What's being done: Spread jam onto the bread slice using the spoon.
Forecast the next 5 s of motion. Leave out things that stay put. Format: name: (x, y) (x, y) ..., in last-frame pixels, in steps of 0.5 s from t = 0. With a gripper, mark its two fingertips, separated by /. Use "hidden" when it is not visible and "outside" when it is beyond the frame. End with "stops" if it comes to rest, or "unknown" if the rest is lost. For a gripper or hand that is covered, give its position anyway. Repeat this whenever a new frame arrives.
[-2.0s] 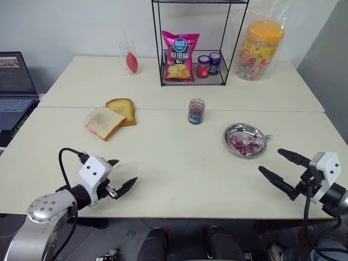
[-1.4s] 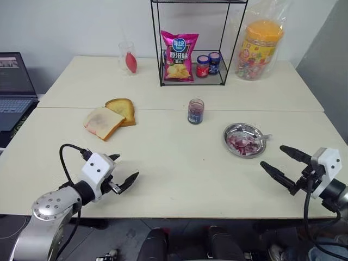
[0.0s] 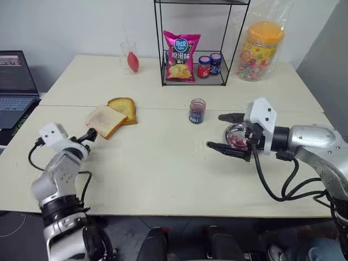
white bread slice: (106, 122) (104, 122) (93, 122) (124, 131) (157, 150) (173, 155) (179, 157) (181, 157) (182, 157) (179, 157) (178, 157)
left gripper: (76, 138)/(95, 130) (92, 130)/(103, 121) (87, 127)/(91, 119) (117, 137)/(124, 129) (150, 155)/(159, 149) (165, 157)/(175, 154) (163, 153)/(175, 157) (162, 144)/(174, 161) (180, 137)/(186, 168) (194, 144)/(197, 176) (196, 145)/(199, 177)
right gripper: (219, 117)/(207, 144) (218, 118)/(207, 144) (220, 116)/(208, 141) (231, 126)/(219, 152) (235, 144)/(227, 170) (234, 150)/(226, 176) (233, 152)/(224, 178) (258, 141)/(242, 157) (286, 130)/(267, 132) (265, 126)/(261, 129) (260, 125)/(259, 129)

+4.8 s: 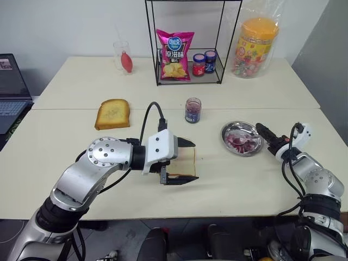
metal spoon: (250, 139) (249, 138) (238, 114) (227, 89) (202, 84) (190, 92) (189, 97) (189, 99) (190, 99) (192, 98) (193, 95)
left gripper: (196, 145)/(199, 177) (196, 145)/(199, 177) (176, 133)/(185, 160) (157, 121)/(172, 143) (140, 113)/(160, 129) (134, 109)/(156, 123) (132, 109)/(154, 123) (133, 109)/(155, 124) (135, 110)/(156, 124) (137, 110)/(158, 124) (139, 110)/(160, 125)
right gripper: (258, 124)/(257, 127) (263, 127)/(262, 132) (252, 95)/(251, 100) (242, 63)/(241, 69) (209, 59)/(208, 63) (191, 72)/(192, 75) (190, 79)/(190, 82) (191, 81)/(192, 85) (196, 80)/(196, 84) (200, 79)/(200, 83) (203, 76)/(203, 80)

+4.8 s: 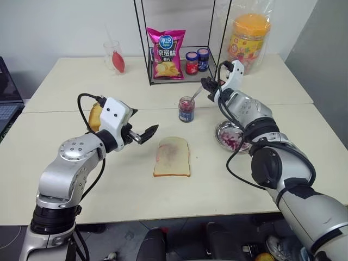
metal spoon: (192, 97) (193, 92) (193, 86) (189, 90) (172, 126) (173, 135) (176, 140) (170, 145) (165, 151) (177, 144) (173, 146)
left gripper: (138, 110)/(159, 125) (140, 111)/(161, 126) (143, 111)/(163, 128) (140, 122)/(159, 139) (125, 161)/(140, 182) (131, 161)/(146, 183) (136, 161)/(150, 183) (133, 163)/(147, 185) (129, 165)/(143, 186) (130, 163)/(144, 185) (133, 164)/(146, 185)
right gripper: (202, 79)/(202, 83) (204, 73)/(204, 77) (207, 66)/(206, 71) (202, 69)/(202, 73) (178, 102)/(178, 106) (175, 114)/(175, 117) (173, 121)/(174, 124) (171, 125)/(172, 128) (168, 129)/(169, 132) (183, 123)/(184, 127) (179, 124)/(180, 127)

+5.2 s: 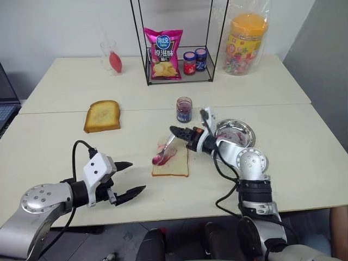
metal spoon: (164, 150) (169, 145) (174, 141) (182, 147) (186, 145) (220, 117) (243, 117) (252, 132) (247, 135) (253, 133) (244, 135)
left gripper: (133, 164)/(146, 186) (135, 162)/(148, 184) (136, 159)/(149, 182) (139, 159)/(151, 181) (139, 159)/(152, 182) (166, 137)/(178, 161) (193, 131)/(202, 158) (213, 136)/(219, 165) (216, 136)/(222, 164) stops
right gripper: (171, 127)/(171, 130) (177, 124)/(178, 128) (184, 121)/(184, 125) (191, 127)/(192, 131) (195, 124)/(195, 127) (236, 97)/(236, 101) (261, 100)/(261, 105) (270, 120)/(269, 125) (264, 125)/(263, 130) (273, 122)/(272, 128) (269, 121)/(268, 126)

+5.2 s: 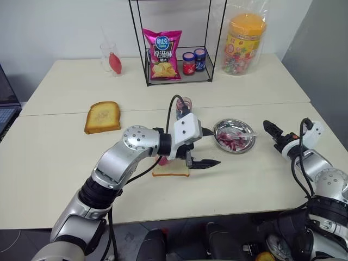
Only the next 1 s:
left gripper: (214, 134)/(221, 162) (205, 123)/(213, 151) (129, 138)/(140, 162)
right gripper: (265, 121)/(264, 126) (269, 111)/(268, 116) (277, 126)/(259, 142)

